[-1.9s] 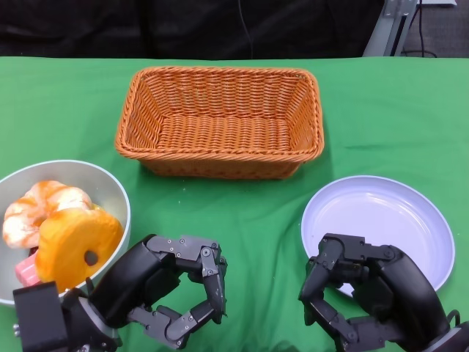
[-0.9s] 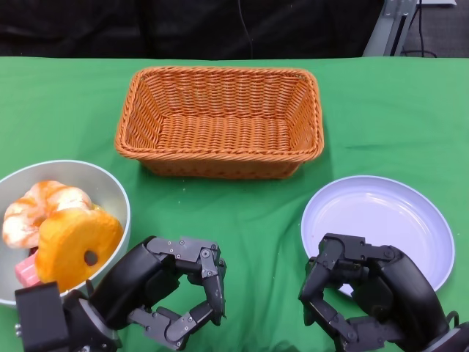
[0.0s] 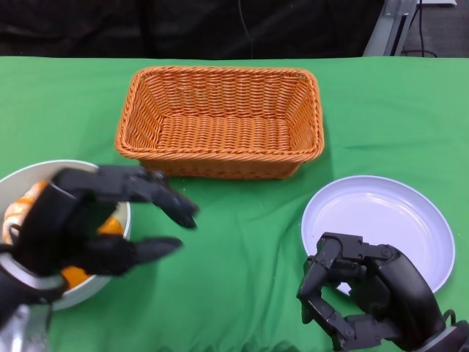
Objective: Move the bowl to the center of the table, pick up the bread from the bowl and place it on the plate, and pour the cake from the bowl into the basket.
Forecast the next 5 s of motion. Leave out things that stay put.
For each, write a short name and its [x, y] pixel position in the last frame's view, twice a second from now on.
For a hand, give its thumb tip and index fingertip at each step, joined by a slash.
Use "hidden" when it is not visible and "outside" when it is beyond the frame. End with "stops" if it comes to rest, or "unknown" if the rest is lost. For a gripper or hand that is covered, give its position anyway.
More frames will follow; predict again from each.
gray bowl: [51, 236] [51, 236] [51, 236] [51, 236] [51, 236] [54, 235] [64, 236] [80, 237] [108, 239] [146, 240] [184, 240]
orange ring bread: [78, 249] [78, 249] [78, 249] [78, 249] [78, 249] [82, 249] [94, 250] [112, 251] [143, 254] [182, 254] [221, 253]
white and orange striped ring bread: [46, 216] [46, 216] [46, 216] [46, 216] [47, 215] [51, 214] [61, 215] [78, 216] [106, 217] [140, 219] [174, 220]
pink striped cake: hidden hidden [39, 271] [39, 271] [39, 271] [43, 270] [55, 270] [73, 271] [103, 274] [142, 274] [182, 275]
purple cake with cherry: hidden hidden [56, 287] [56, 287] [56, 286] [60, 286] [72, 286] [89, 288] [119, 290] [159, 291] [200, 291]
chocolate layer cake: hidden hidden [38, 257] [38, 257] [39, 256] [43, 256] [53, 257] [69, 259] [98, 261] [133, 264] [169, 266]
left robot hand: [182, 243]/[197, 213] [98, 172]/[107, 145] [29, 132]/[27, 113] [13, 151]/[8, 138] [10, 172]/[0, 162] [19, 190]/[1, 180] [26, 191]/[3, 181] [40, 190]/[14, 181] [67, 189]/[38, 182] [102, 194]/[73, 188] [139, 206]/[112, 199]

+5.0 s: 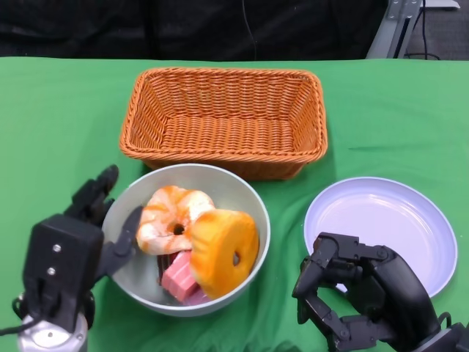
gray bowl: [186, 240] [210, 239] [231, 239] [238, 238] [227, 238] [223, 238] stops
orange ring bread: [224, 253] [248, 252] [269, 256] [275, 260] [264, 255] [259, 254] stops
white and orange striped ring bread: [177, 220] [198, 221] [218, 218] [225, 216] [215, 218] [210, 219] stops
pink striped cake: [185, 275] [211, 274] [229, 274] [232, 275] [224, 274] [220, 274] stops
purple cake with cherry: [202, 291] [228, 290] [244, 292] [244, 293] [239, 290] stops
chocolate layer cake: [171, 266] [192, 266] [207, 265] [210, 263] [205, 264] stops
left robot hand: [141, 207]/[114, 200] [167, 214]/[140, 203] [186, 210]/[158, 202] [189, 201]/[158, 187] [160, 185]/[130, 160] [133, 179]/[131, 159] [101, 183]/[123, 181] [108, 186]/[125, 183] [117, 190]/[131, 186] [125, 189]/[138, 187] [129, 189]/[142, 185]
right robot hand: [301, 296]/[301, 322] [302, 297]/[302, 324] [303, 298]/[303, 324] [303, 299]/[303, 325] [303, 299]/[303, 325] [304, 299]/[304, 325] [317, 289]/[317, 314] [314, 267]/[289, 236] [306, 243]/[271, 177] [288, 234]/[256, 171] [279, 244]/[242, 183]

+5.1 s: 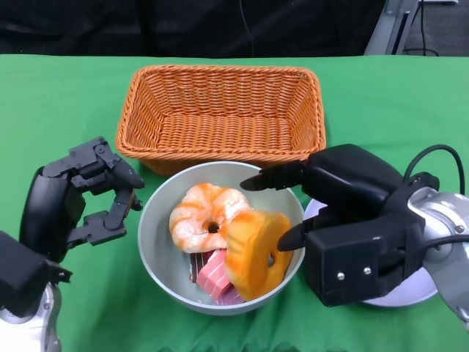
gray bowl: [222, 238] [222, 238] [222, 238] [217, 238] [212, 236] stops
orange ring bread: [259, 254] [258, 255] [256, 256] [248, 258] [240, 250] [239, 222] [263, 208] [307, 217] [352, 226] [371, 230] [369, 232]
white and orange striped ring bread: [210, 219] [210, 219] [208, 219] [203, 219] [197, 214] [205, 215] [213, 219] stops
pink striped cake: [220, 274] [220, 274] [219, 275] [212, 275] [203, 269] [205, 266] [210, 269] stops
purple cake with cherry: [236, 289] [236, 289] [235, 290] [229, 290] [223, 285] [226, 281] [229, 279] stops
chocolate layer cake: [202, 264] [202, 264] [200, 265] [193, 265] [184, 259] [183, 255] stops
left robot hand: [129, 188]/[143, 185] [130, 185]/[145, 182] [134, 183]/[149, 181] [136, 183]/[152, 181] [135, 184]/[152, 182] [133, 184]/[149, 183] [130, 184]/[146, 181] [127, 183]/[142, 180] [124, 182]/[138, 179] stops
right robot hand: [278, 245]/[240, 185] [272, 253]/[235, 199] [263, 259]/[226, 208] [250, 264]/[214, 213] [240, 257]/[207, 207] [238, 230]/[208, 177] [261, 217]/[238, 161] [303, 222]/[290, 171] [345, 228]/[342, 181] [366, 232]/[364, 186] [369, 234]/[361, 186]

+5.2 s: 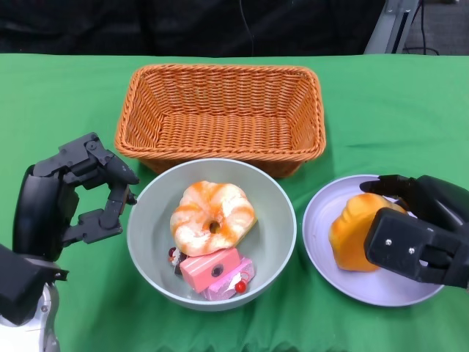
left robot hand: [123, 184]/[138, 182] [125, 186]/[139, 184] [125, 186]/[139, 183] [125, 186]/[141, 183] [125, 190]/[140, 186] [125, 194]/[139, 189] [132, 196]/[146, 191] [131, 190]/[146, 185] [130, 187]/[144, 181] [124, 181]/[138, 173] [117, 174]/[132, 164]
right robot hand: [370, 235]/[360, 186] [365, 237]/[355, 177] [347, 217]/[348, 143] [331, 197]/[334, 124] [341, 207]/[340, 166] [350, 216]/[347, 209] [336, 219]/[333, 210] [255, 257]/[222, 216] [245, 257]/[204, 201] [245, 254]/[200, 196] [245, 251]/[196, 191]

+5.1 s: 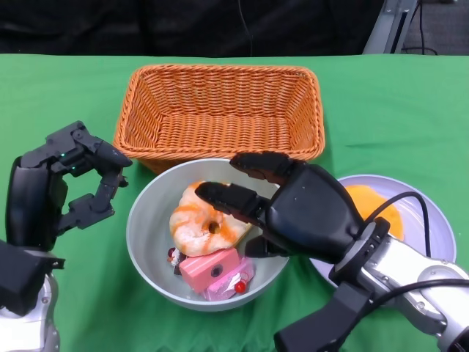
white and orange striped ring bread: [213, 219] [213, 219] [210, 220] [208, 221] [208, 225] [210, 225] [207, 215] [194, 219] [220, 213] [246, 208] [281, 193]
pink striped cake: [210, 269] [210, 269] [211, 269] [208, 269] [205, 273] [202, 276] [199, 271] [204, 271] stops
yellow striped cake: [235, 228] [235, 228] [235, 230] hidden hidden hidden hidden [238, 238] stops
left robot hand: [116, 173]/[131, 163] [102, 158]/[118, 150] [101, 153]/[116, 145] [103, 152]/[118, 144] [105, 153]/[120, 145] [106, 153]/[122, 146] [107, 153]/[124, 145] [108, 155]/[124, 147] [104, 157]/[121, 149] [101, 158]/[117, 150] [97, 160]/[113, 151]
right robot hand: [245, 250]/[196, 190] [239, 249]/[191, 193] [237, 254]/[191, 202] [232, 255]/[190, 208] [228, 254]/[194, 219] [226, 257]/[201, 235] [221, 248]/[198, 225] [216, 219]/[191, 200] [244, 217]/[221, 196] [273, 214]/[251, 192] [306, 207]/[290, 185]

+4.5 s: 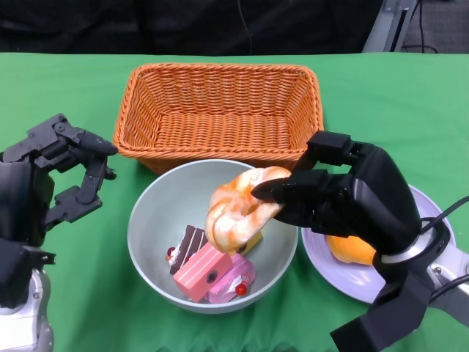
orange ring bread: [363, 225] [364, 225] [365, 226] [365, 226] [363, 225] [362, 220] [358, 212] [356, 214] [355, 219] stops
white and orange striped ring bread: [246, 208] [281, 193] [316, 179] [355, 173] [389, 193] [389, 202] [384, 209] [379, 222] [378, 238] [379, 235] [385, 236]
left robot hand: [101, 158]/[117, 150] [97, 160]/[113, 151] [93, 161]/[109, 152] [89, 162]/[105, 153] [86, 162]/[102, 153] [84, 161]/[100, 152] [83, 159]/[99, 150] [82, 158]/[98, 149] stops
right robot hand: [273, 214]/[251, 192] [306, 207]/[290, 185] [340, 199]/[328, 177] [376, 197]/[367, 176] [404, 212]/[394, 193] [402, 225]/[392, 205] [395, 242]/[382, 223] [391, 266]/[373, 242] [392, 291]/[372, 260] [392, 293]/[375, 245] [388, 287]/[376, 224]

